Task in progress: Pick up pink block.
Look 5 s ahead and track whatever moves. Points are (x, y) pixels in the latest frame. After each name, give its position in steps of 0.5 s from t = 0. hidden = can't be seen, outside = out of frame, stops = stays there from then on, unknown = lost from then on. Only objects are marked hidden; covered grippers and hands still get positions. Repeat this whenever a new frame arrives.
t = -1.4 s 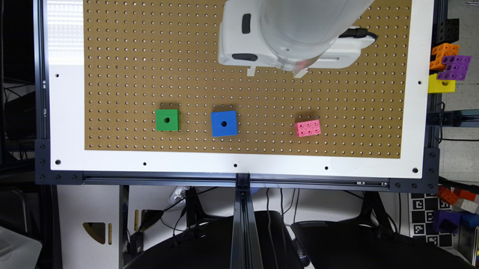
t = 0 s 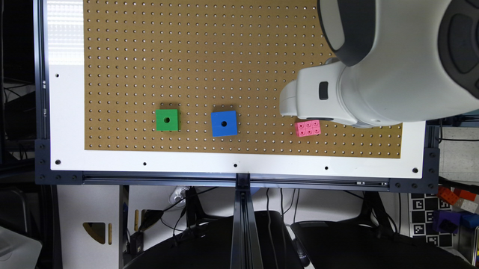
gripper: (324, 112) (321, 112) (315, 118) (314, 127) (309, 126) (309, 129) (311, 135) stops

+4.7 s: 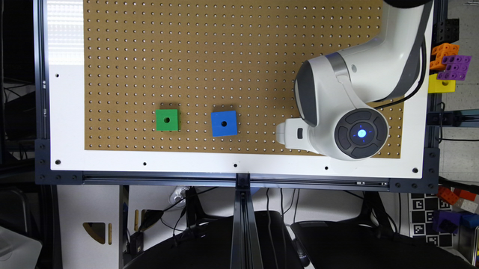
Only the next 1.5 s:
gripper: (310, 134) (311, 134) (317, 135) (324, 134)

